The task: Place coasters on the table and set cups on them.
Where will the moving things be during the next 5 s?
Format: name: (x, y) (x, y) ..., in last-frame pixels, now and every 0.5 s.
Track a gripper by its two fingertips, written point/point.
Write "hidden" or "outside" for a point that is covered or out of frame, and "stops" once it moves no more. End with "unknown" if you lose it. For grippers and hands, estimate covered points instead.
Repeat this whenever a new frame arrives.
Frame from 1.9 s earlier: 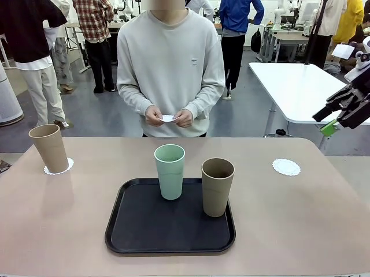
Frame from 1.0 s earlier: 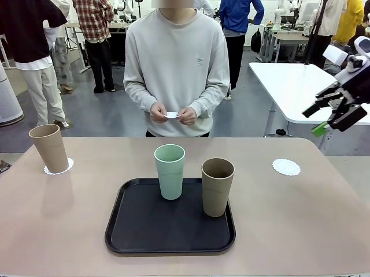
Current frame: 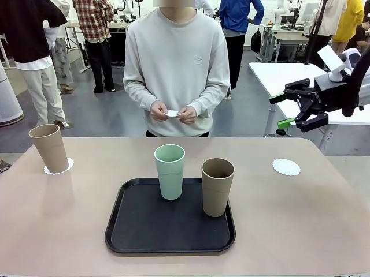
robot's right gripper: (271, 103)/(278, 125) (271, 107)/(277, 128) (271, 106)/(277, 127) (261, 119)/(268, 140) (250, 128)/(258, 150) (243, 134)/(253, 157) (242, 139)/(251, 161) (238, 148)/(247, 170) (234, 151)/(244, 173) (233, 151)/(242, 172) (227, 152)/(236, 173)

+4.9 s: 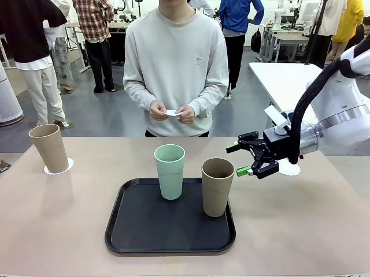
brown plastic cup: (217, 186) (215, 186) (213, 186) (212, 188) (212, 188) (209, 186) (202, 186) (182, 202) (174, 216) (174, 220) (174, 220)
robot's right gripper: (228, 152)/(237, 173) (223, 152)/(233, 173) (219, 155)/(229, 176) (213, 163)/(225, 184) (213, 165)/(224, 186) (212, 167)/(221, 185) (211, 170)/(217, 182) (212, 176)/(213, 177) (210, 171)/(216, 182) (212, 163)/(223, 183) (223, 162)/(235, 182)

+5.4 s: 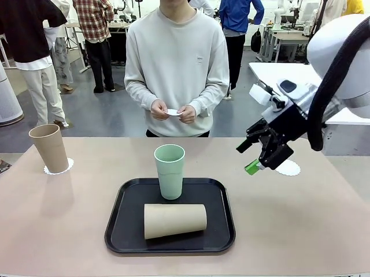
robot's right gripper: (239, 152)/(247, 172) (245, 152)/(251, 171) (240, 162)/(244, 182) (200, 166)/(199, 183) (186, 177)/(186, 194) (188, 175)/(187, 191) (182, 173)/(177, 190) (178, 175)/(174, 193) (181, 185)/(178, 206) (182, 187)/(181, 210) (184, 183)/(181, 209)

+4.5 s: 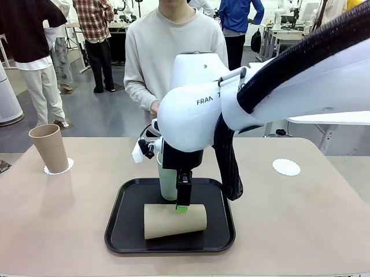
brown plastic cup: (174, 220) (174, 220) (174, 220) (174, 220) (174, 220) (174, 220) (174, 220) (174, 220) (174, 221) (174, 223) (175, 230)
robot's right gripper: (182, 187)/(181, 210) (184, 183)/(181, 209) (179, 183)/(177, 209) (176, 182)/(176, 209) (175, 184)/(176, 210) (176, 194)/(177, 220) (176, 202)/(178, 227) (176, 206)/(178, 231) (177, 214)/(177, 223) (177, 218)/(177, 219) (177, 210)/(179, 222)

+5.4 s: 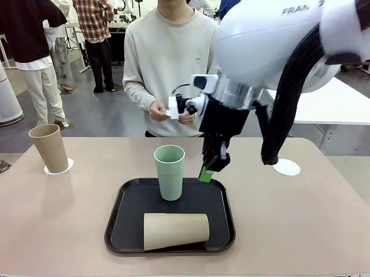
brown plastic cup: (175, 230) (175, 230) (175, 230) (175, 230) (175, 230) (175, 230) (175, 230) (175, 230) (175, 231) (175, 231) (181, 216)
robot's right gripper: (201, 180)/(201, 183) (203, 187)/(205, 193) (189, 188)/(192, 205) (181, 190)/(184, 215) (178, 205)/(181, 230) (177, 211)/(180, 236) (179, 217)/(183, 241) (180, 220)/(184, 243) (182, 226)/(184, 240) (183, 232)/(183, 235) (181, 218)/(184, 238)

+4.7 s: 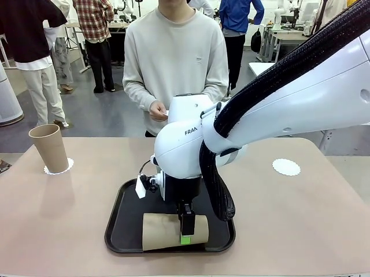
brown plastic cup: (175, 231) (185, 207) (196, 183) (203, 167) (215, 159) (240, 147) (265, 141) (273, 138) (289, 131) (313, 119) (324, 114)
robot's right gripper: (182, 222)/(184, 241) (183, 209)/(185, 229) (204, 167)/(208, 185) (210, 165)/(214, 182) (220, 155)/(233, 173) (238, 141)/(253, 164) (256, 141)/(271, 167) (266, 136)/(279, 163) (265, 137)/(279, 164) (298, 122)/(313, 145) (311, 94)/(328, 117)

